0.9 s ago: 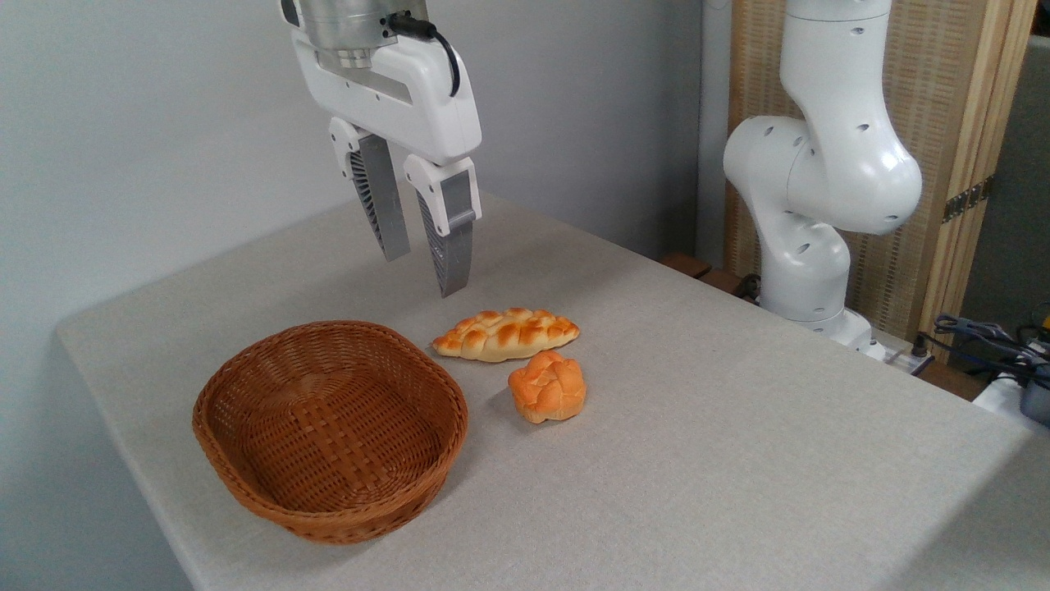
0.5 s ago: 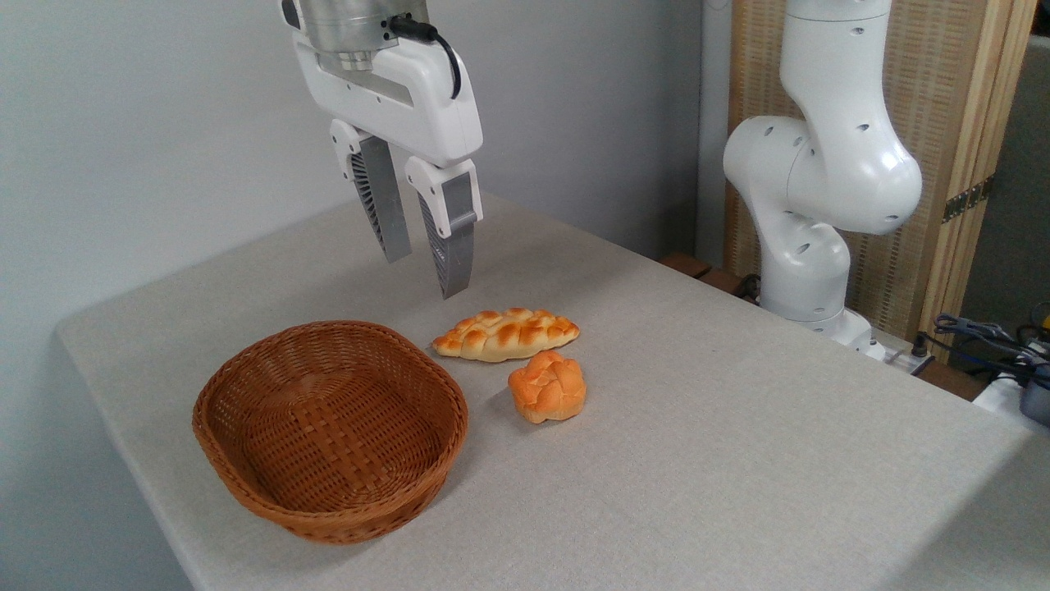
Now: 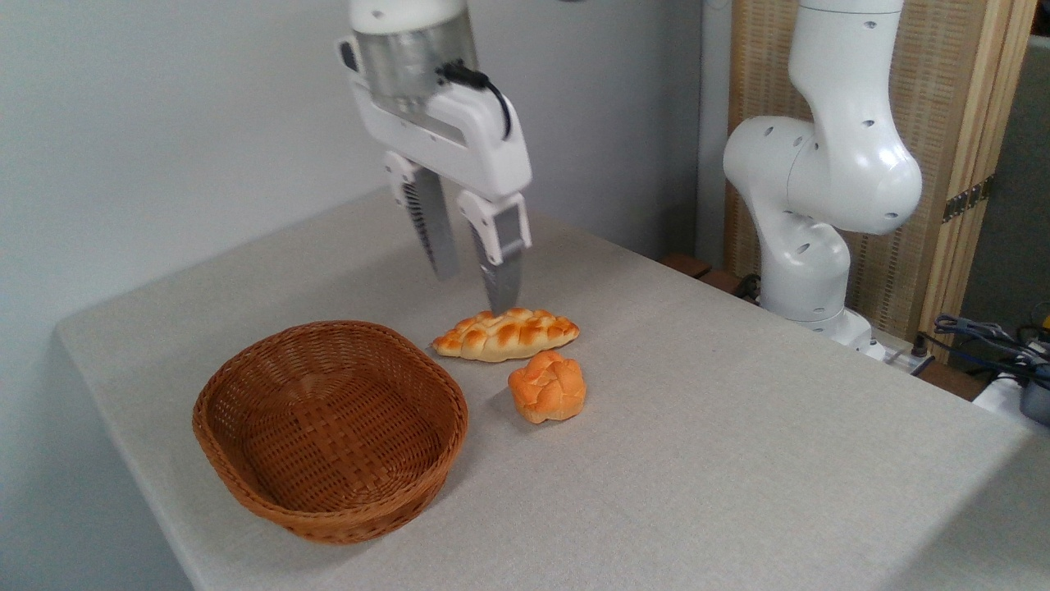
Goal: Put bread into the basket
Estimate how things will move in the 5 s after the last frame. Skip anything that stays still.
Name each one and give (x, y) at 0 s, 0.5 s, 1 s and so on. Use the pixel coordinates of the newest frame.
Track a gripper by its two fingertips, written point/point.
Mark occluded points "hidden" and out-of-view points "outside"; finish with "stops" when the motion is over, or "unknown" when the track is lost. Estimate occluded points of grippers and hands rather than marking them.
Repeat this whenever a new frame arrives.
round orange bread roll: (546, 387) (546, 387) (546, 384) (548, 387) (515, 362) (482, 337) (395, 401) (350, 436) (347, 439) stops
robot gripper: (446, 276)/(505, 312) (522, 340)/(569, 379) (533, 369)/(581, 405) (538, 378)/(573, 404) (507, 348)/(537, 374) (476, 319)/(501, 344) (393, 385)/(413, 411) (352, 422)/(368, 452) (363, 388)/(384, 422) (382, 330)/(415, 367) (402, 271)/(446, 312)

